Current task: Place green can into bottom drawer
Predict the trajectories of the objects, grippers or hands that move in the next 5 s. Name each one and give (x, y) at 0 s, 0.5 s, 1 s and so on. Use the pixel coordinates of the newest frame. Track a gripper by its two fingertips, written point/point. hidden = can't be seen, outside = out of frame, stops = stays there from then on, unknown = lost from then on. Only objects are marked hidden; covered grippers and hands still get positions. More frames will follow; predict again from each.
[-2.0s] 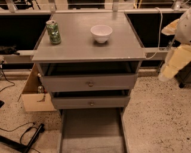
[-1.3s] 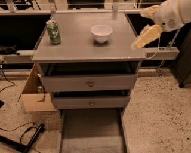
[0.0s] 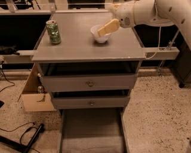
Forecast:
green can: (53, 32) (53, 32) (53, 32) (53, 32) (53, 32) (53, 32) (53, 32) (54, 32) (53, 31) (56, 28) (58, 19)
robot gripper: (95, 35)/(108, 7) (83, 30)/(96, 8) (74, 27)/(90, 7) (64, 27)/(82, 9) (52, 30)/(70, 12) (42, 32)/(60, 16) (41, 33)/(56, 20) (42, 33)/(53, 23) (44, 32)/(52, 25) (46, 28)/(54, 20) (47, 19)/(56, 11)

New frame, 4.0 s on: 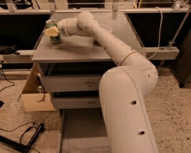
green can: (53, 31) (56, 28) (58, 19) (61, 22) (65, 41) (70, 64) (76, 84) (76, 85) (79, 95) (84, 108) (87, 113)
robot gripper: (44, 32)/(52, 25) (46, 28)/(54, 20) (47, 19)/(56, 11) (49, 22)/(58, 13) (53, 40)/(63, 31) (59, 64)/(70, 55) (66, 83)/(78, 75) (65, 83)/(77, 76) (70, 95)/(80, 87) (76, 109)/(85, 99) (80, 114)/(89, 104)

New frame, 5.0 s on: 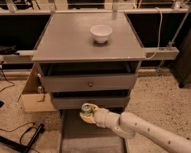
green can: (87, 113) (84, 120) (81, 128) (81, 129) (80, 133) (81, 134) (83, 136) (83, 137) (81, 140) (79, 140) (81, 139)
robot gripper: (80, 114)/(89, 104) (78, 122)/(85, 113) (75, 130)/(82, 121) (75, 131)/(81, 122) (74, 135)/(79, 126) (76, 137)/(81, 128) (78, 140)/(82, 130) (78, 141)/(82, 129) (78, 147)/(83, 127) (79, 151)/(83, 125) (81, 150)/(87, 122)

